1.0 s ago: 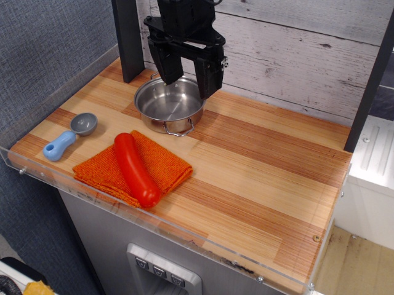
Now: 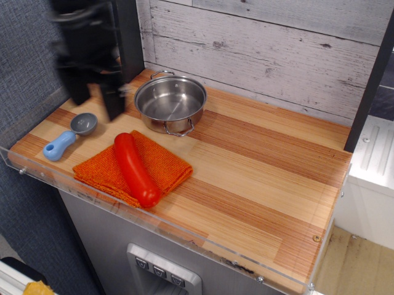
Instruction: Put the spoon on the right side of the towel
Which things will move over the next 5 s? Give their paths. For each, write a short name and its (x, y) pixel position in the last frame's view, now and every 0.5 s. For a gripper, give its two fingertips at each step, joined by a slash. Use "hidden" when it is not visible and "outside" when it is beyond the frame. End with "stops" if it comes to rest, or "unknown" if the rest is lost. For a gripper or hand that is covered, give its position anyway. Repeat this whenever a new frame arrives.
gray spoon with blue handle: (71, 136) (71, 136) (71, 136) (71, 136) (71, 136) (84, 132) (145, 101) (241, 145) (281, 179) (277, 189) (266, 194)
black robot gripper: (80, 103)/(114, 118) (38, 127)/(66, 141) (22, 143)/(50, 154) (43, 156)/(70, 169) (48, 158)/(69, 168) (61, 155)/(78, 163) (119, 125)/(140, 136) (217, 174)/(241, 187) (256, 208)/(283, 223) (251, 217)/(278, 234) (238, 219)/(273, 237)

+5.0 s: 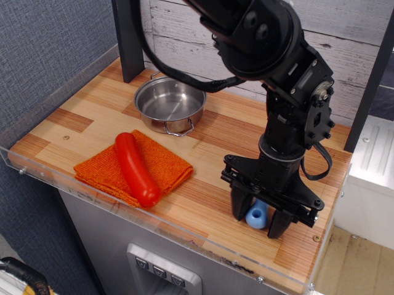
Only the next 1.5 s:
black robot gripper: (238, 219)/(273, 237) (220, 159)/(266, 188) (160, 110)/(207, 132) (137, 101)/(180, 118)

